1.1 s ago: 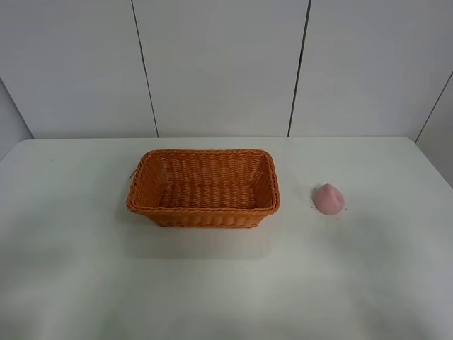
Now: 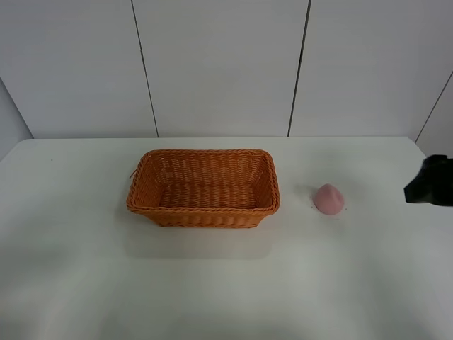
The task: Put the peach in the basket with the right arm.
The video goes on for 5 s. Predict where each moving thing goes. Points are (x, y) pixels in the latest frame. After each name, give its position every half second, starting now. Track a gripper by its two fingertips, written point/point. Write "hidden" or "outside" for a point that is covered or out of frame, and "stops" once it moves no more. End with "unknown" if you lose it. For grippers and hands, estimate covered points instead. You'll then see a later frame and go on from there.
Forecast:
pink peach: (329, 199) (329, 199) (329, 199) (329, 199) (331, 188) (334, 174) (327, 162) (289, 157) (251, 152) (220, 154) (215, 180)
black gripper: (408, 202)/(452, 204) (348, 177)/(399, 177) (321, 178)/(364, 178) (312, 191)/(353, 189) (315, 184)/(345, 184) (322, 172)/(338, 174) (318, 161)/(324, 166) (279, 156)/(286, 161) (241, 151)/(248, 156) (208, 152)/(219, 154) (199, 176)/(225, 167)

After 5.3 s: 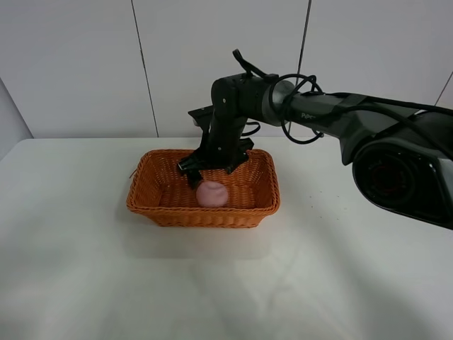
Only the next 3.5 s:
black gripper: (193, 189)/(229, 174) (190, 132)/(233, 116) (247, 111)/(290, 101) (308, 97)/(352, 93) (346, 97)/(393, 95) (376, 115)/(435, 113) outside outside

